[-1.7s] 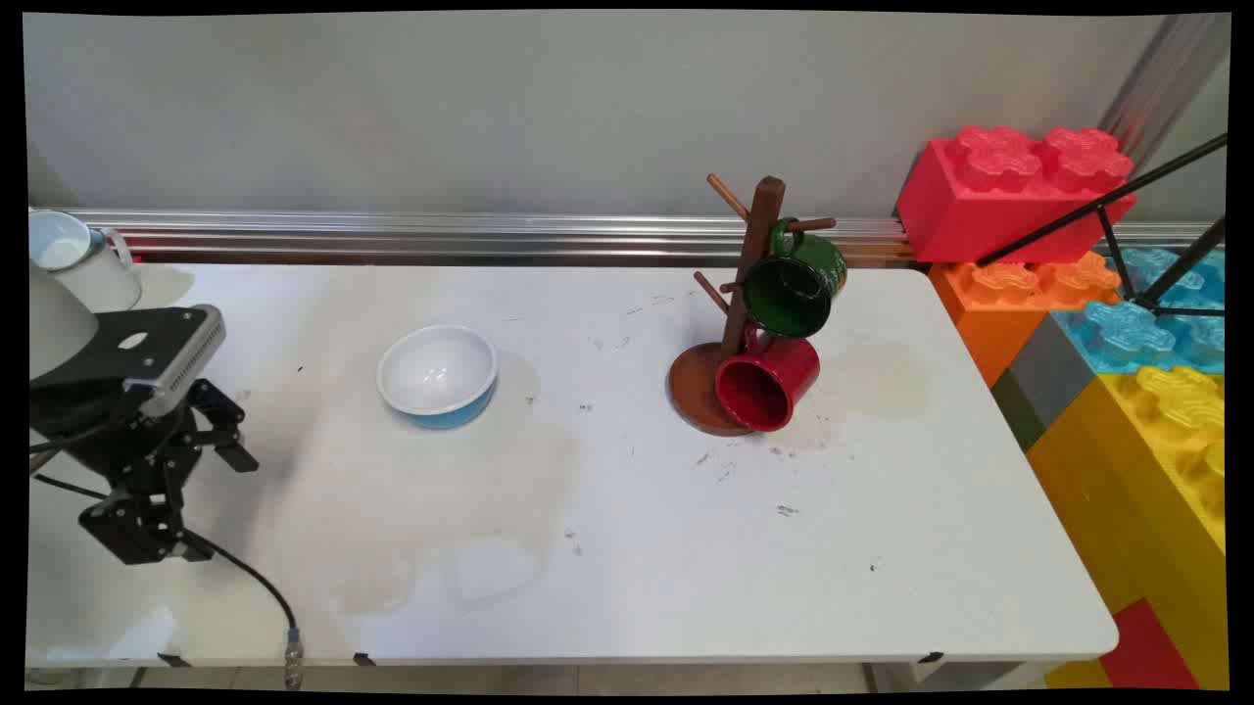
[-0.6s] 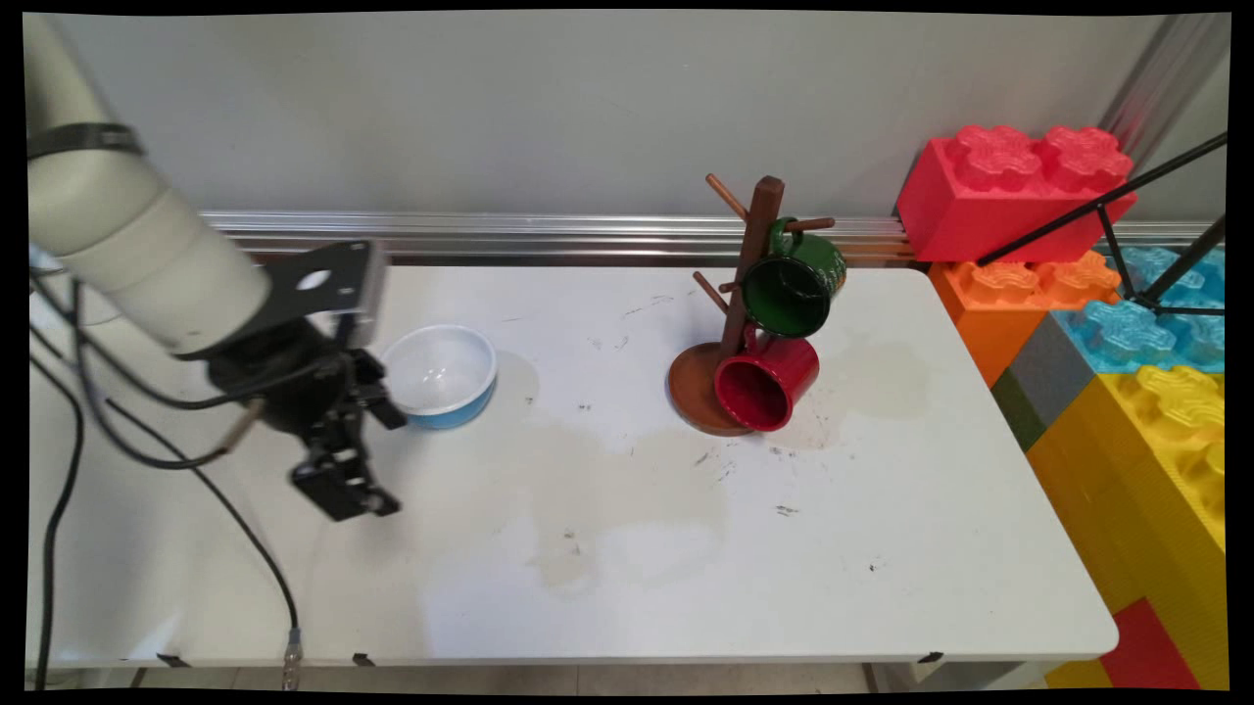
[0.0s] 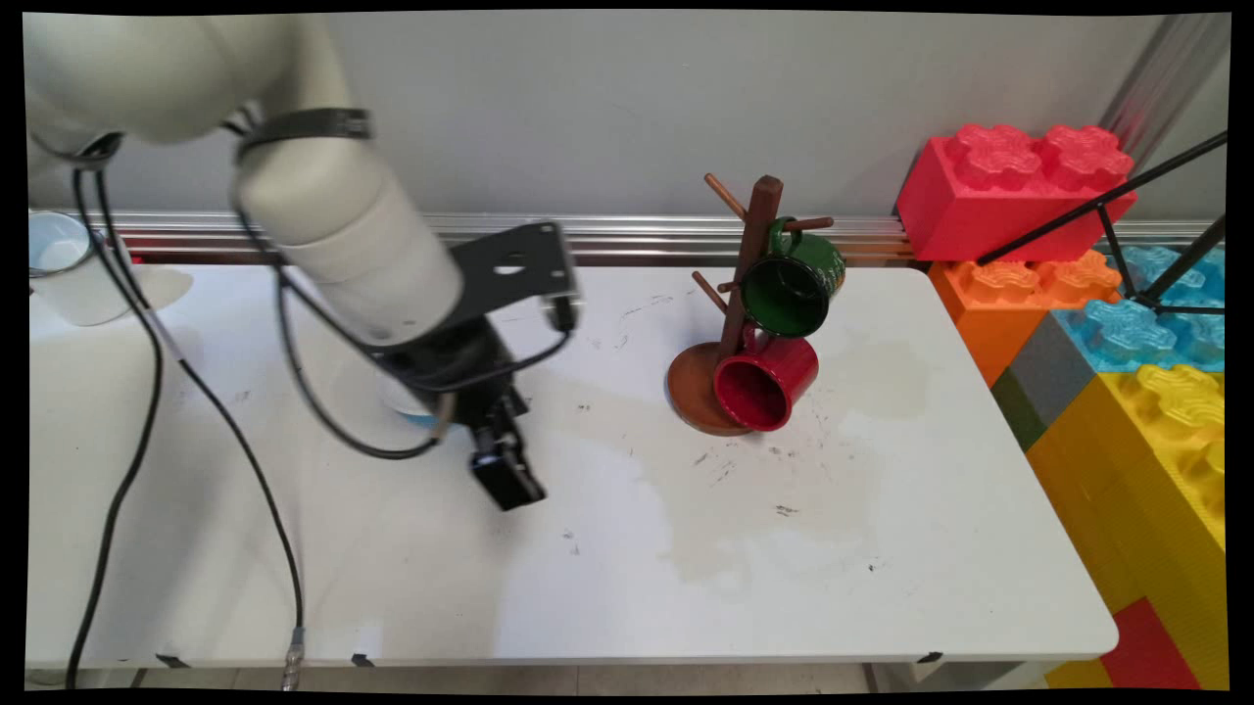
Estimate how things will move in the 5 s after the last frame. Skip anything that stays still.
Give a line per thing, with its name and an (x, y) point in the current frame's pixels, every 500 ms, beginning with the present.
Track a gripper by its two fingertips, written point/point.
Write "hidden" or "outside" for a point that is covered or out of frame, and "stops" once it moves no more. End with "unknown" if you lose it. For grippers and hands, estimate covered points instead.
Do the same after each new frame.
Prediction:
black robot gripper: (531, 499)/(521, 411) (629, 492)/(609, 408) (711, 477)/(681, 397) (770, 451)/(727, 377) (814, 416)/(760, 352) (846, 373)/(780, 323) (859, 346)/(785, 299) (876, 322)/(792, 277) (886, 303)/(796, 259) (885, 287)/(794, 247) (876, 278)/(792, 243)

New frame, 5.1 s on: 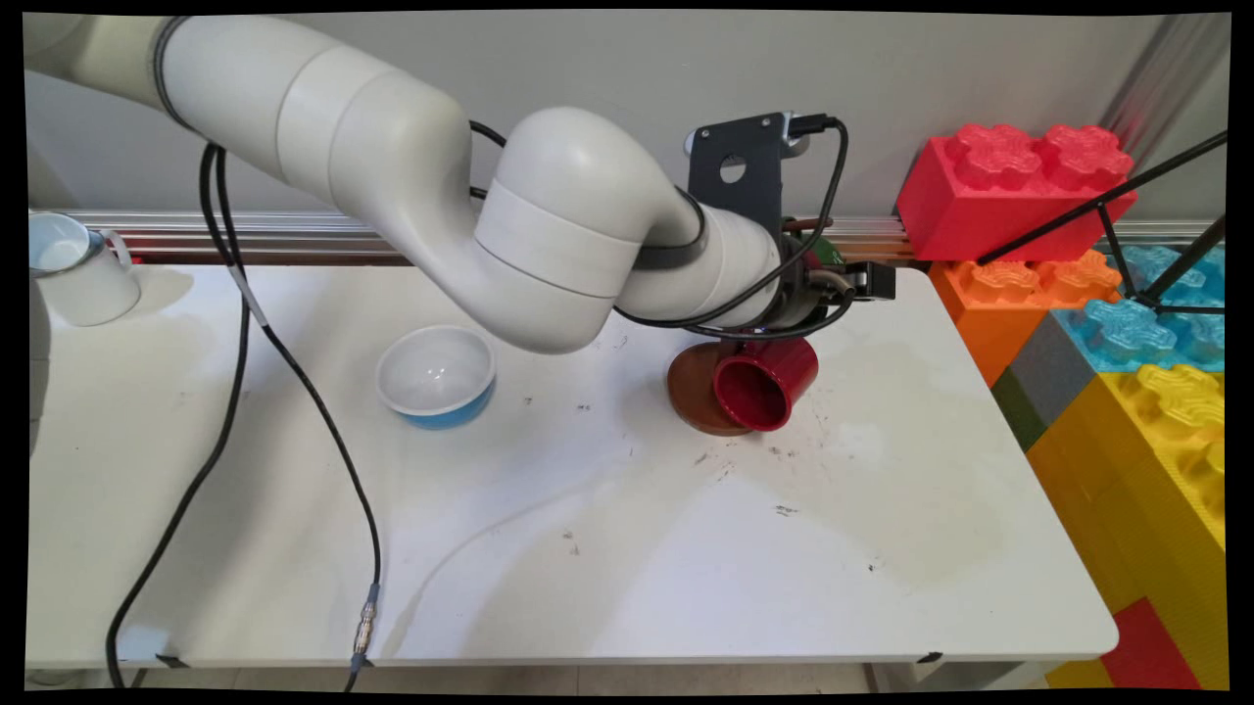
green mug: (794, 282) (791, 278) (789, 275) (790, 270) (807, 266) (844, 263) (885, 273) (891, 323) (850, 379) (771, 433) (673, 497)
black robot gripper: (874, 276)/(792, 243) (859, 273)/(801, 249) (844, 270)/(811, 256) (837, 265)/(819, 258) (855, 258)/(837, 252) (893, 251)/(876, 246) (934, 259)/(916, 254) (936, 310)/(919, 304) (893, 372)/(878, 365) (810, 436)/(798, 427) (704, 511)/(694, 499)

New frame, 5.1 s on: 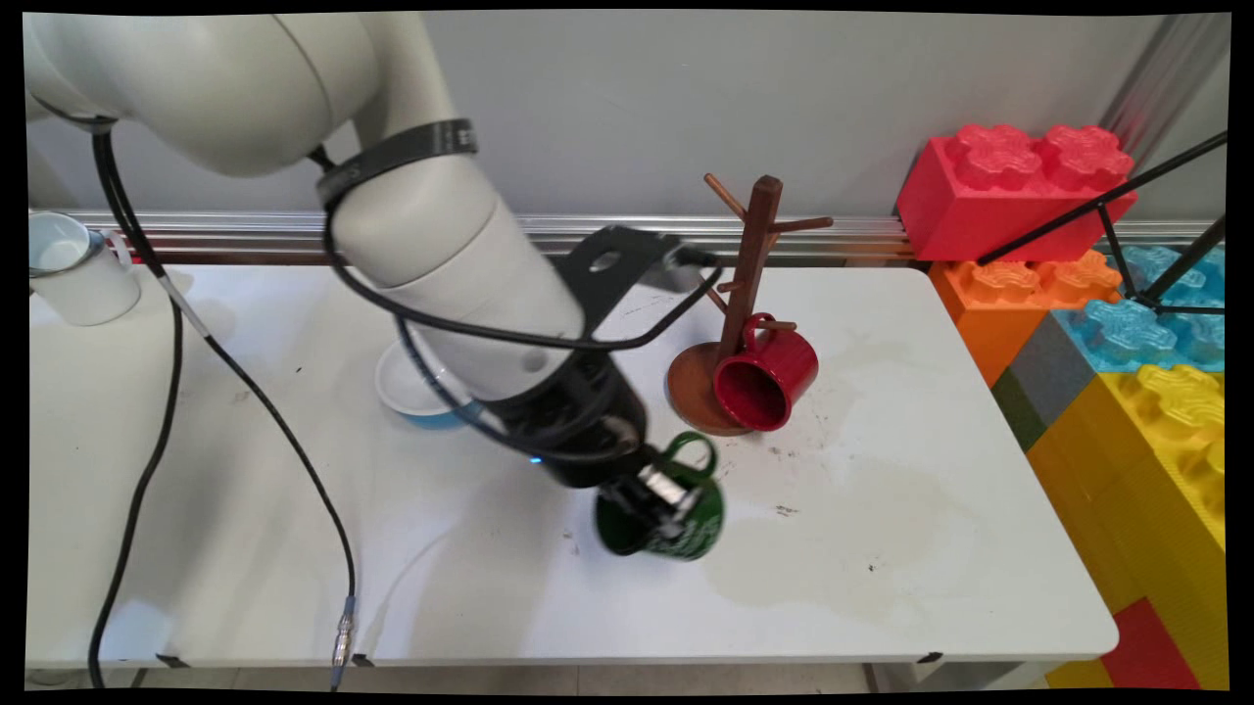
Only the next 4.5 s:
green mug: (660, 505) (600, 491) (567, 467) (574, 434) (583, 412) (586, 403) (576, 401) (559, 402) stops
black robot gripper: (690, 521)/(680, 509) (621, 514)/(614, 502) (579, 495)/(573, 483) (579, 463)/(576, 452) (587, 442)/(585, 430) (590, 435)/(589, 423) (580, 433)/(580, 421) (563, 435)/(563, 423) (558, 442)/(559, 416) (556, 458)/(560, 396)

